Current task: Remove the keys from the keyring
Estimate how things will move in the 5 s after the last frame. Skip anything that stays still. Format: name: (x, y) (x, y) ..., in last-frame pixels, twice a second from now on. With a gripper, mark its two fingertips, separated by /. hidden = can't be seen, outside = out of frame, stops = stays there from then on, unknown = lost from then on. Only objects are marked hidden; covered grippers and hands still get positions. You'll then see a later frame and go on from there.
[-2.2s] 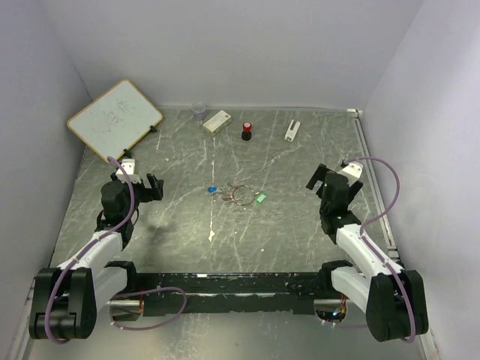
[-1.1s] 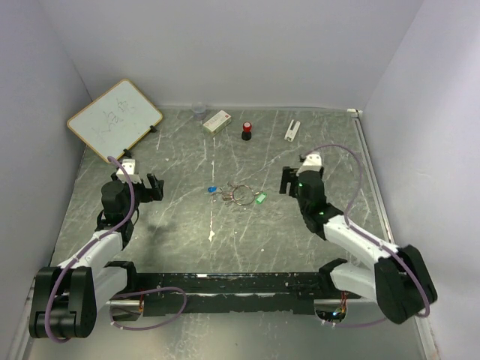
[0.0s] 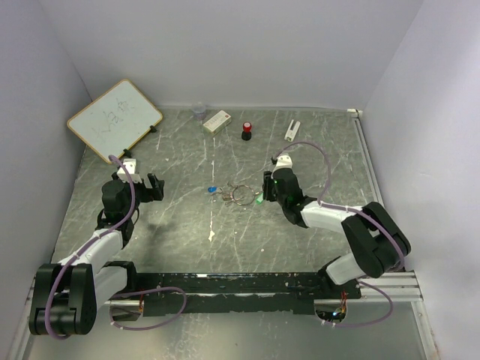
large metal keyring with clips: (239, 194) (239, 194) (239, 194) (239, 194) (239, 194) (240, 194) (240, 192) (240, 191) (238, 189) (228, 193) (223, 202)
key with green tag: (260, 198) (260, 198) (259, 198) (258, 198) (258, 198) (258, 198) (257, 194) (251, 186) (243, 185) (233, 186) (226, 189)
key with blue tag: (213, 191) (213, 191) (213, 191) (213, 191) (213, 191) (213, 191) (215, 191) (226, 195) (237, 204) (225, 209) (219, 214)
robot's left gripper: (140, 180)/(162, 181) (140, 180)/(163, 181) (141, 180)/(163, 181) (141, 180)/(163, 181) (141, 180)/(163, 181) (141, 180)/(163, 181) (143, 179)/(165, 181) (158, 169)/(177, 176) (181, 167)/(193, 175) (205, 177)/(212, 192) (218, 187)/(222, 201)
robot's right gripper: (263, 186)/(271, 185) (262, 191)/(269, 191) (261, 193)/(267, 192) (259, 188)/(265, 187) (260, 189)/(266, 189) (262, 190)/(263, 189) (258, 186)/(259, 186) (250, 178)/(251, 178) (240, 171)/(241, 171) (229, 174)/(230, 173) (218, 179)/(219, 179)

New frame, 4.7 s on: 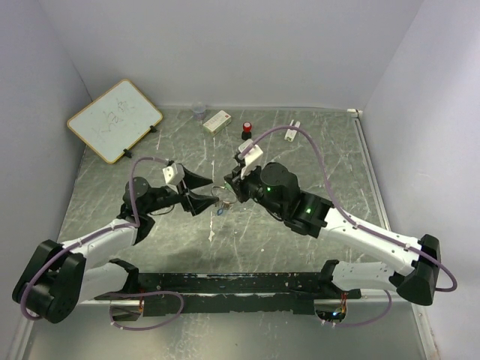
large metal keyring with clips: (223, 196) (223, 205) (218, 186) (208, 177) (209, 178) (211, 181) (212, 182) (212, 184) (211, 184) (209, 183) (206, 182)
key with green tag: (229, 186) (224, 191) (233, 193) (206, 180) (218, 193) (215, 192) (215, 193) (215, 194) (215, 194) (219, 193) (224, 192)
key with blue tag: (220, 211) (219, 216) (212, 199) (206, 191) (211, 199) (210, 197) (211, 197) (209, 199) stops
robot's left gripper: (213, 182)/(219, 199) (220, 192)/(221, 195) (212, 181)/(212, 181) (204, 171)/(204, 171) (206, 171)/(206, 171) (207, 176)/(207, 176) stops
robot's right gripper: (225, 177)/(226, 176) (217, 181)/(218, 180) (231, 177)/(232, 177) (236, 185)/(244, 181) (234, 208)/(248, 198) (222, 208)/(236, 197) (217, 203)/(231, 191) (216, 198)/(228, 189) (215, 195)/(225, 188) (216, 194)/(222, 190) (217, 191)/(218, 191)

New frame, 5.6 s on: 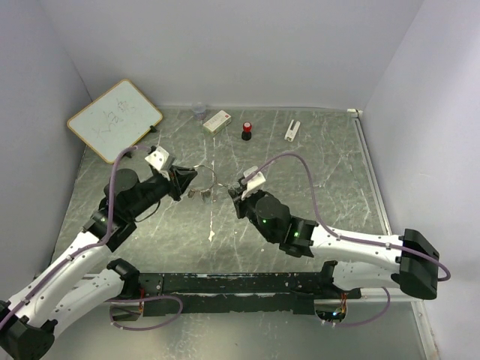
large metal keyring with clips: (203, 181) hidden hidden hidden hidden (217, 200) (217, 198) (215, 197) (214, 201) (213, 200) hidden
key with blue tag: (204, 197) hidden (206, 190) (222, 227) hidden (217, 218) hidden hidden (215, 218) hidden hidden
robot's left gripper: (194, 169)/(196, 171) (193, 168)/(198, 171) (195, 168)/(201, 172) (212, 177)/(215, 181) (217, 180)/(219, 186) (217, 182)/(221, 196) (217, 182)/(221, 199) (219, 178)/(223, 194) (222, 179)/(225, 194) (223, 182)/(225, 193) (224, 188)/(225, 190)

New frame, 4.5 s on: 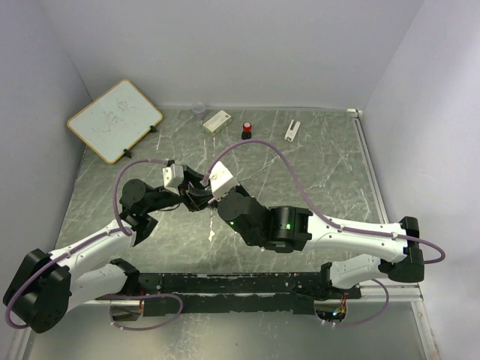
large metal keyring with clips: (213, 200) hidden hidden hidden hidden hidden hidden (205, 188) (207, 188) (205, 191) (203, 192)
robot's left gripper: (223, 182)/(225, 193) (224, 188)/(225, 190) (224, 189)/(224, 189) (221, 183)/(221, 183) (219, 182)/(219, 182) (217, 182)/(217, 182) (213, 183)/(213, 183) (206, 173)/(206, 173) (205, 174)/(205, 174) (205, 176)/(205, 176) (202, 177)/(202, 177)
robot's right gripper: (224, 187)/(225, 186) (224, 186)/(225, 186) (224, 186)/(225, 185) (225, 187)/(226, 186) (224, 188)/(225, 187) (222, 190)/(223, 189) (218, 193)/(219, 192) (234, 205)/(235, 205) (255, 179)/(256, 179) (271, 178)/(272, 178) (264, 183)/(265, 183)

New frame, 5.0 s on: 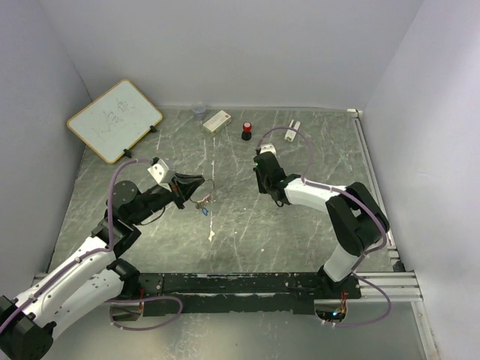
key with green tag: (256, 166) (257, 173) (258, 179) (259, 184) stops
key with blue tag: (205, 211) (206, 209) (207, 207) (208, 205) (207, 205) (209, 205) (210, 205) stops
robot's right gripper: (264, 183)/(265, 183) (260, 183)/(264, 182) (252, 177)/(259, 176) (220, 200)/(227, 196) (211, 209)/(218, 204) (210, 206)/(217, 202) (209, 208)/(216, 203) (209, 208)/(216, 202) (208, 205)/(215, 200) (207, 204)/(213, 200) (210, 204)/(211, 203)

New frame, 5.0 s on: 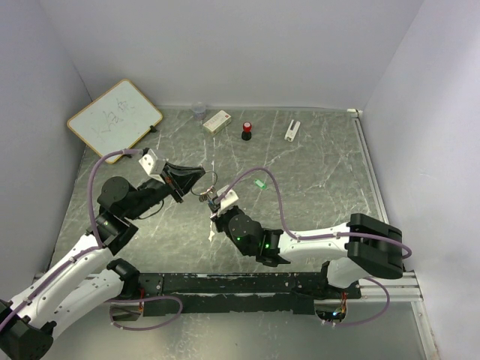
large metal keyring with clips: (204, 184) (206, 189) (208, 195) hidden hidden hidden hidden hidden hidden hidden hidden
robot's left gripper: (203, 169)/(203, 169) (196, 164)/(197, 164) (184, 161)/(201, 172) (202, 174)/(215, 191) (212, 176)/(219, 201) (218, 182)/(221, 203) (219, 184)/(221, 200) (215, 183)/(218, 194) (212, 178)/(216, 190) (207, 178)/(211, 190) (207, 179)/(212, 191)
robot's right gripper: (210, 203)/(211, 203) (209, 210)/(210, 209) (228, 209)/(229, 208) (234, 197)/(236, 196) (238, 192)/(239, 191) (231, 186)/(232, 185) (226, 187)/(227, 186) (222, 186)/(223, 185) (219, 186)/(220, 185) stops

